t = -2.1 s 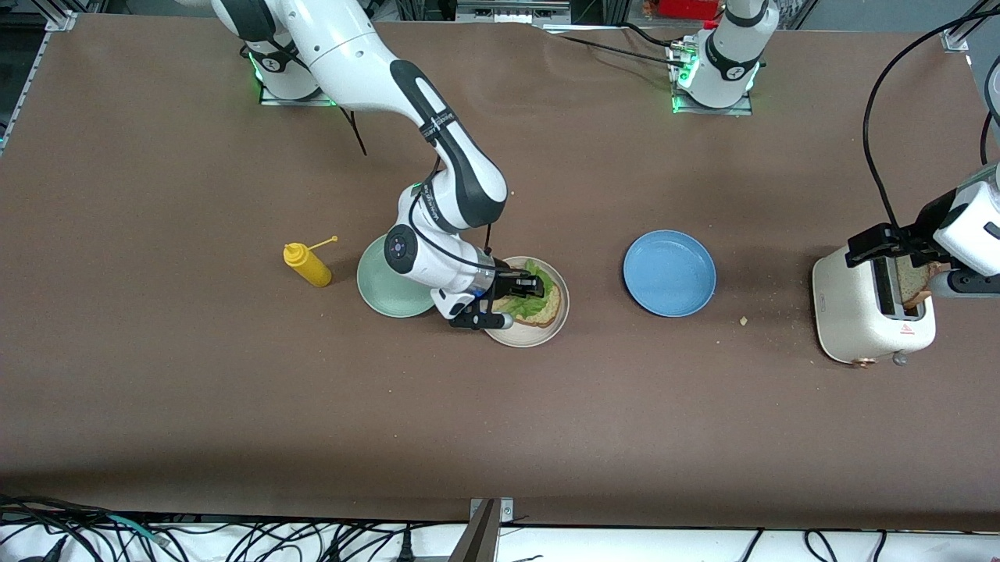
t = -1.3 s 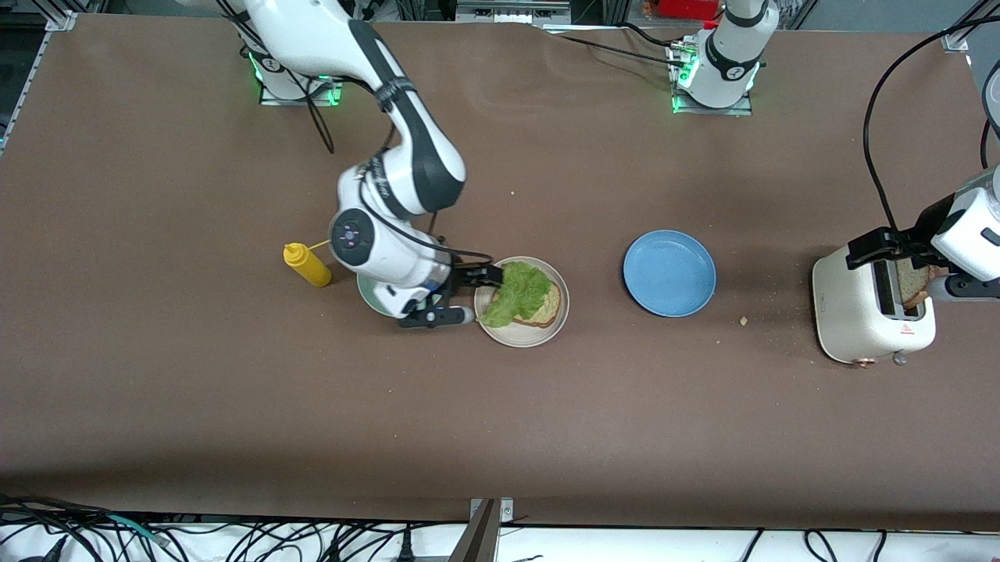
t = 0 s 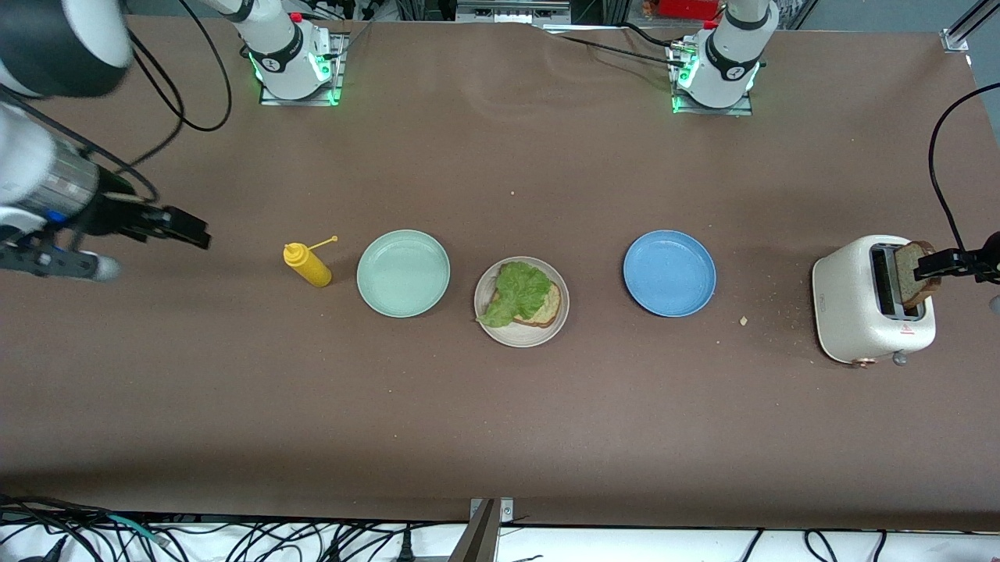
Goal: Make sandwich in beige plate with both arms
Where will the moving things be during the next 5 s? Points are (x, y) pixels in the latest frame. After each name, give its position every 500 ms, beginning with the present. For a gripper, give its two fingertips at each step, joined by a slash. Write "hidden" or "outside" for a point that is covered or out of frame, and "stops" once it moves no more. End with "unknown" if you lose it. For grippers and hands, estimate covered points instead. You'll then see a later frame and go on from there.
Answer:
slice of bread: (916, 273) (916, 273) (916, 273) (920, 273) (929, 275) (866, 273) (804, 272) (684, 266) (608, 259) (552, 256) (522, 274)
robot's left gripper: (918, 275)/(975, 276) (914, 278)/(968, 279) (914, 278)/(941, 279) (924, 279)/(931, 279) (965, 270)/(971, 271) (961, 267)/(968, 268) (837, 270)/(842, 272) (686, 268)/(690, 270) (618, 263)/(622, 264) (561, 264)/(564, 265) (530, 280)/(533, 281)
robot's right gripper: (149, 236)/(205, 243) (115, 180)/(176, 188) (86, 176)/(144, 183) (97, 178)/(157, 183) stops

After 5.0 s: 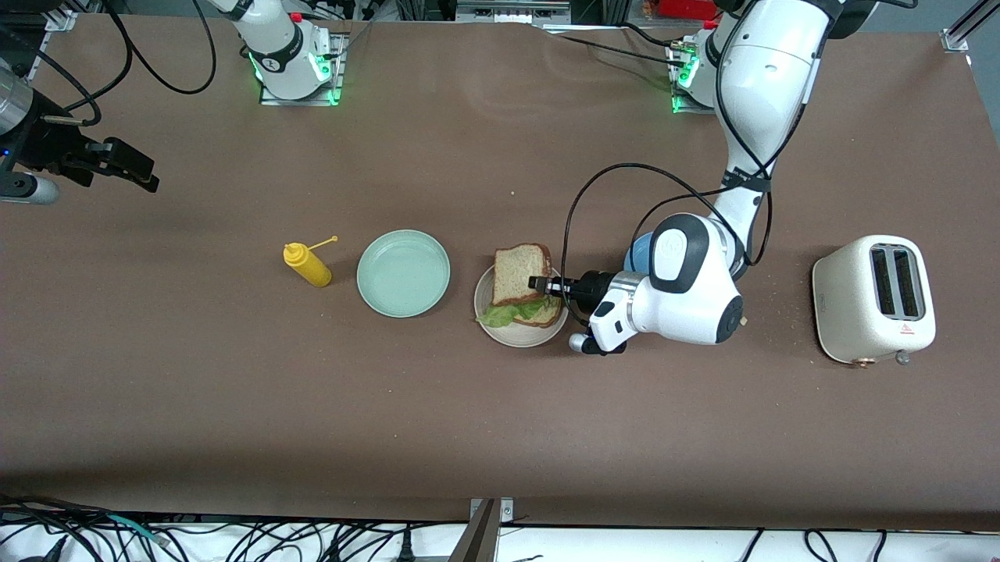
robot's left gripper: (530, 280)/(533, 281) (530, 291)/(533, 292) (527, 296)/(530, 296) (526, 297)/(541, 300) (536, 309)/(564, 314) (574, 332)/(603, 335) (655, 328)/(693, 331) (733, 309)/(779, 313) (769, 298)/(819, 301) (839, 274)/(895, 275) (875, 213)/(936, 215)

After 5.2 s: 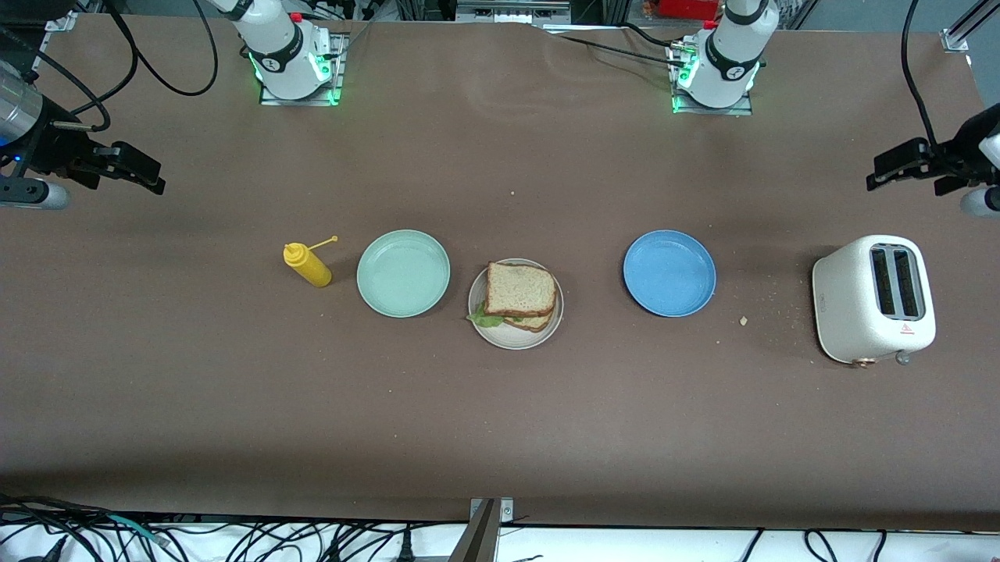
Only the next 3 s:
robot's left gripper: (871, 182)/(934, 186) (869, 184)/(932, 186) (859, 195)/(922, 198) (866, 198)/(928, 201) (855, 209)/(917, 213) (852, 219)/(913, 222) (852, 219)/(914, 222)

